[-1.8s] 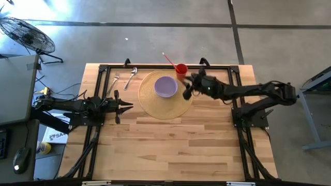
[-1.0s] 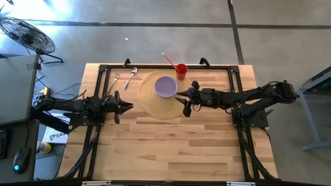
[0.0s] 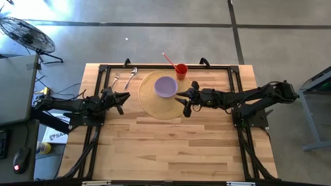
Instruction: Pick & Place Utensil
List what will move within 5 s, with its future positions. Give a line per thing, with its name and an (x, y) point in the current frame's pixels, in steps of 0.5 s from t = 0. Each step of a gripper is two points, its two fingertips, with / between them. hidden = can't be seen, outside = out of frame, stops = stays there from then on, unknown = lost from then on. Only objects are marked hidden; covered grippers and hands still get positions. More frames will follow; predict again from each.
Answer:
metal spoon: (130, 78) (130, 78) (130, 78) (130, 78) (130, 78) (130, 78) (130, 78) (131, 80) (133, 84) (139, 86) (147, 88)
robot's left gripper: (129, 92)/(130, 94) (129, 91)/(131, 92) (127, 84)/(128, 85) (125, 84)/(128, 85) (128, 78)/(133, 79) (128, 78)/(133, 80) (130, 79)/(131, 80) (130, 81)/(131, 81) (133, 84)/(133, 84) (138, 87)/(138, 87) (147, 88)/(147, 89)
robot's right gripper: (175, 98)/(176, 94) (175, 98)/(176, 94) (175, 98)/(176, 94) (175, 98)/(176, 94) (175, 98)/(176, 94) (175, 98)/(176, 94) (175, 98)/(176, 94) (175, 98)/(176, 94) (175, 98)/(176, 94) (175, 108)/(176, 105) (178, 120)/(178, 116)

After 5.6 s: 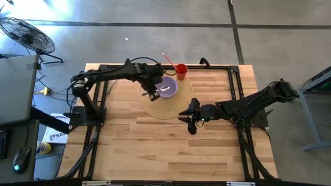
robot's left gripper: (154, 91)/(154, 91) (156, 85)/(156, 86) (158, 86)/(159, 86) (159, 89)/(160, 89) (161, 88)/(162, 90) (150, 79)/(151, 82) (130, 75)/(132, 78) (120, 83)/(122, 85) (116, 79)/(118, 80) (115, 77)/(118, 78) (114, 77)/(117, 78)

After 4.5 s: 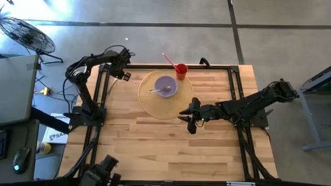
robot's left gripper: (115, 77)/(118, 78) (114, 77)/(117, 78) (114, 80)/(117, 81) (116, 81)/(118, 82) (116, 82)/(119, 83) (114, 86)/(115, 86) (113, 89)/(113, 89) (108, 90)/(108, 90) (111, 93)/(111, 93) (118, 91)/(118, 91) (116, 87)/(117, 88)

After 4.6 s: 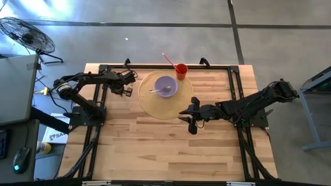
metal fork: hidden hidden (119, 82) (121, 85) (123, 87) (123, 87) (125, 88) (128, 90) (137, 90) (149, 89) (157, 86)
robot's left gripper: (118, 91)/(118, 91) (116, 86)/(119, 87) (114, 84)/(119, 85) (119, 90)/(123, 90) (122, 87)/(126, 87) (122, 87)/(125, 88) (124, 89)/(125, 89) (125, 90)/(125, 90) (137, 87)/(137, 87) (151, 86)/(151, 86) (156, 86)/(156, 86)

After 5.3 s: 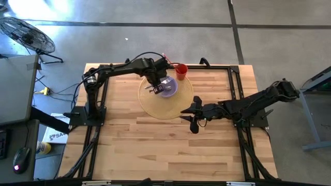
robot's left gripper: (157, 83)/(158, 84) (157, 85)/(158, 86) (158, 86)/(158, 86) (160, 86)/(160, 87) (160, 85)/(160, 87) (159, 85)/(159, 87) (152, 92)/(152, 92) (154, 91)/(154, 91) (142, 93)/(142, 93) (137, 97)/(137, 97) (133, 100)/(133, 100)

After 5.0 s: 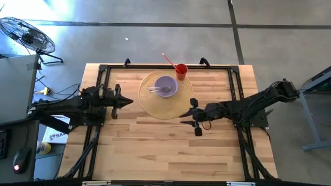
robot's left gripper: (133, 100)/(133, 100) (126, 102)/(126, 102) (129, 100)/(129, 100) (130, 99)/(130, 99) stops
robot's right gripper: (180, 121)/(179, 117) (197, 115)/(197, 110) (211, 118)/(209, 114) (212, 120)/(210, 116) (217, 121)/(214, 117) (209, 113)/(208, 109) (206, 110)/(206, 107) (206, 102)/(206, 99) stops

